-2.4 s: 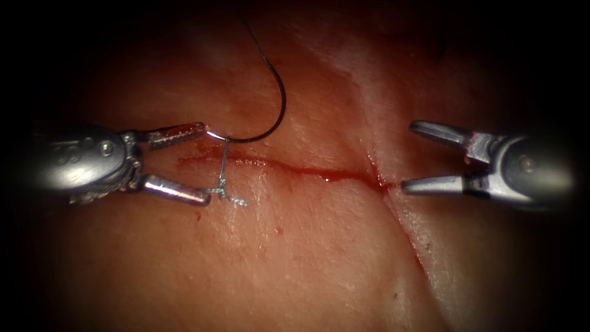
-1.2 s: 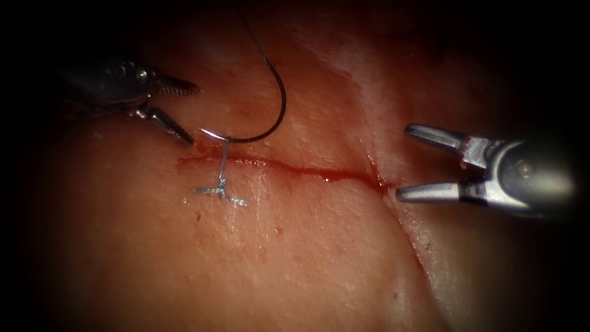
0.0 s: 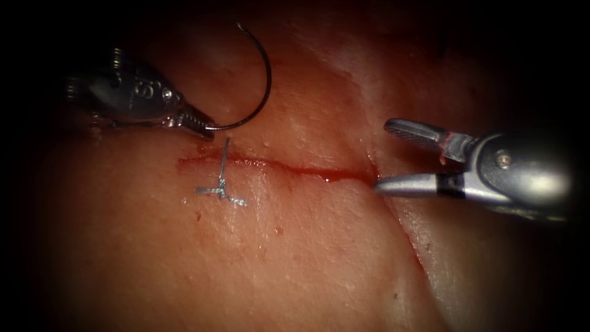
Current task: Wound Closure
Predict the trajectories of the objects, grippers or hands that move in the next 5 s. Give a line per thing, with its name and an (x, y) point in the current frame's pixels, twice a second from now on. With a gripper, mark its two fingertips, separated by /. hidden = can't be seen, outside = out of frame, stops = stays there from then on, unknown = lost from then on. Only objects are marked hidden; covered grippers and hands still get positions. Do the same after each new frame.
curved suture needle: (253, 85) (272, 74) (272, 86) (278, 97) (294, 104) (310, 111) (308, 118) (284, 136) (275, 144) (274, 146) (266, 129)
light blue suture thread: (235, 13) (273, 2) (264, 3) (265, 5) (281, 8) (297, 10) (287, 18) (204, 43) (170, 69) (169, 75) (168, 63)
left gripper: (215, 124)/(212, 136) (220, 114)/(218, 128) (218, 126)/(218, 140) (213, 123)/(212, 156) (203, 100)/(198, 180) (194, 77)/(184, 204) (232, 92)/(227, 180) (260, 109)/(262, 181) (282, 132)/(284, 184) (292, 157)/(291, 183) (291, 159)/(290, 172)
right gripper: (385, 124)/(375, 187) (375, 70)/(361, 117) (333, 52)/(319, 95) (308, 42)/(296, 79) (309, 45)/(301, 73) (310, 47)/(306, 67) (305, 51)/(303, 72) (275, 72)/(274, 99) (261, 86)/(262, 113) (263, 90)/(265, 117) (287, 59)/(279, 119)

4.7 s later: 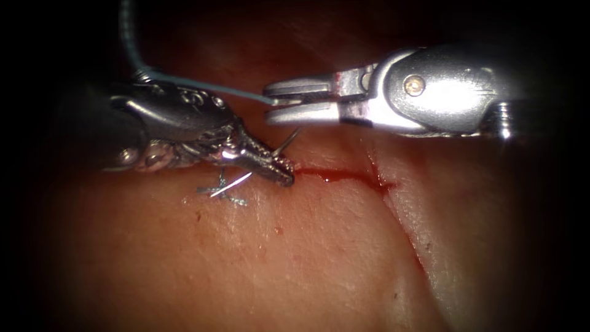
curved suture needle: (274, 147) (261, 118) (260, 116) (261, 117) (274, 118) (317, 116) (333, 113) (313, 105) (298, 106) (287, 112) (283, 116)
light blue suture thread: (171, 76) (166, 55) (161, 56) (160, 65) (152, 86) (182, 135) (250, 151) (247, 157) (249, 162) (243, 167) (235, 170)
left gripper: (294, 167)/(292, 182) (289, 153)/(289, 165) (292, 149)/(291, 161) (295, 148)/(294, 160) (308, 141)/(307, 153) (265, 104)/(288, 183) (266, 152)/(281, 216) (274, 190)/(281, 231) (271, 201)/(277, 237) (266, 205)/(273, 240) (265, 207)/(272, 242)
right gripper: (265, 90)/(266, 117) (301, 38)/(287, 121) (300, 17)/(259, 97) (273, 24)/(236, 95) (259, 41)/(249, 67) (295, 50)/(290, 74) (312, 54)/(311, 77) (290, 55)/(290, 76) (277, 62)/(276, 81) (265, 71)/(265, 90) (261, 75)/(261, 94)

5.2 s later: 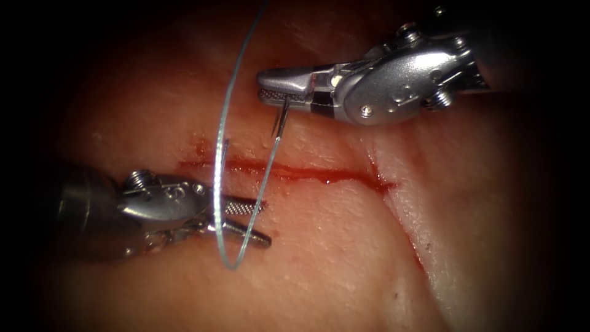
curved suture needle: (281, 118) (272, 137) (266, 147) (266, 148) (263, 158) (266, 149) (275, 121) (273, 120) (272, 119) (271, 114) (270, 108)
light blue suture thread: (232, 171) (229, 180) (225, 183) (222, 178) (224, 180) (223, 175) (226, 152) (230, 137) (235, 121) (242, 99) (248, 74)
right gripper: (259, 77)/(259, 95) (248, 100)/(248, 117) (242, 112)/(243, 129) (243, 114)/(244, 131) (238, 128)/(239, 146) (242, 119)/(242, 136) (249, 90)/(250, 109) (249, 87)/(249, 105) (249, 83)/(249, 101) (249, 76)/(249, 94) (249, 66)/(249, 84)

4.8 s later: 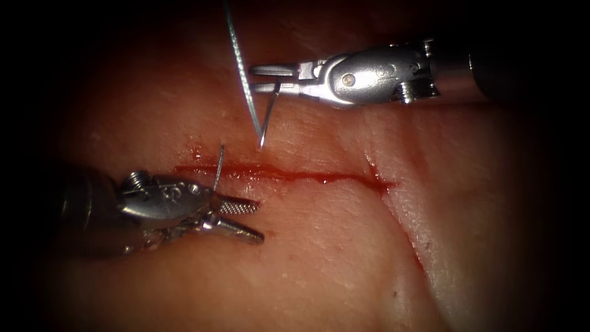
curved suture needle: (271, 111) (268, 103) (265, 94) (266, 93) (266, 90) (265, 110) (265, 136) (266, 158) (268, 165) (270, 159) (267, 171)
light blue suture thread: (246, 83) (252, 56) (261, 22) (252, 21) (257, 17) (258, 24) (258, 34) (270, 44) (295, 49) (306, 46) (299, 57)
left gripper: (259, 207)/(264, 239) (259, 207)/(264, 239) (259, 207)/(264, 239) (259, 207)/(263, 240) (259, 207)/(263, 240) (258, 207)/(262, 239) (256, 208)/(261, 238) (254, 208)/(259, 236) (254, 197)/(256, 241) (264, 178)/(263, 244) (276, 184)/(277, 227)
right gripper: (250, 70)/(250, 89) (247, 59)/(246, 77) (241, 49)/(239, 63) (242, 45)/(240, 59) (241, 43)/(239, 56) (240, 63)/(238, 75) (239, 88)/(238, 100) (247, 112)/(246, 132) (277, 124)/(276, 159) (301, 125)/(302, 160) (298, 126)/(299, 161)

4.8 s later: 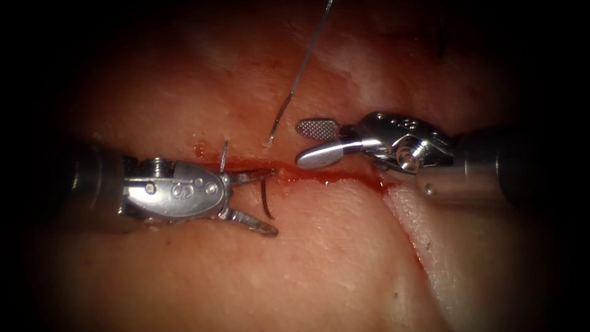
curved suture needle: (270, 159) (263, 189) (278, 258) (259, 107) (249, 18) (258, 140) (287, 146) (289, 148) (310, 155) (311, 135) (304, 113)
light blue suture thread: (312, 46) (281, 74) (264, 106) (267, 88) (268, 85) (281, 88) (282, 93) (281, 93) (286, 85) (272, 78) (255, 76)
left gripper: (277, 172)/(277, 232) (275, 202)/(277, 218) (302, 288)/(301, 305) (273, 133)/(272, 153) (251, 22)/(248, 41) (261, 177)/(261, 198) (281, 199)/(281, 218) (285, 209)/(283, 227) (262, 162)/(260, 266) (255, 152)/(253, 219) (254, 155)/(251, 163)
right gripper: (296, 126)/(297, 161) (301, 126)/(301, 161) (303, 134)/(304, 170) (321, 159)/(325, 200) (324, 148)/(317, 196) (324, 136)/(313, 174) (306, 126)/(299, 150) (274, 126)/(269, 137) (294, 119)/(291, 131) (299, 90)/(296, 103) (295, 63)/(293, 76)

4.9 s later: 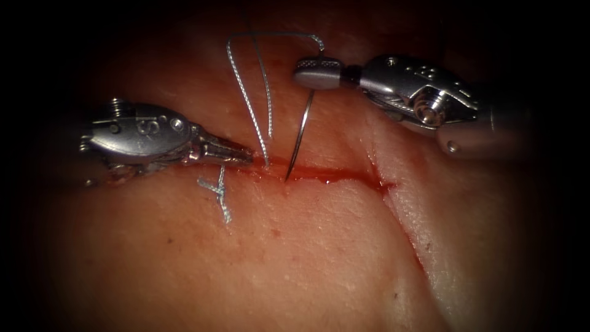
curved suture needle: (305, 113) (298, 114) (292, 115) (284, 118) (277, 122) (259, 130) (252, 139) (252, 145) (253, 141) (254, 140) (257, 139)
light blue suture thread: (256, 74) (250, 87) (244, 101) (239, 108) (234, 114) (227, 122) (228, 128) (229, 134) (230, 118) (233, 113) (235, 110)
left gripper: (254, 153)/(252, 161) (252, 161)/(248, 168) (249, 170)/(245, 175) (244, 172)/(240, 176) (238, 172)/(234, 176) (235, 172)/(231, 176) (233, 172)/(230, 177) (233, 172)/(230, 177) (232, 171)/(228, 176) (219, 168)/(215, 176) (243, 216)/(239, 226)
right gripper: (297, 64)/(294, 77) (290, 61)/(287, 74) (283, 59)/(280, 72) (274, 61)/(270, 75) (265, 64)/(260, 79) (244, 79)/(240, 94) (234, 90)/(232, 107) (232, 102)/(231, 118) (237, 97)/(235, 110) (239, 93)/(237, 106) (243, 90)/(242, 103)

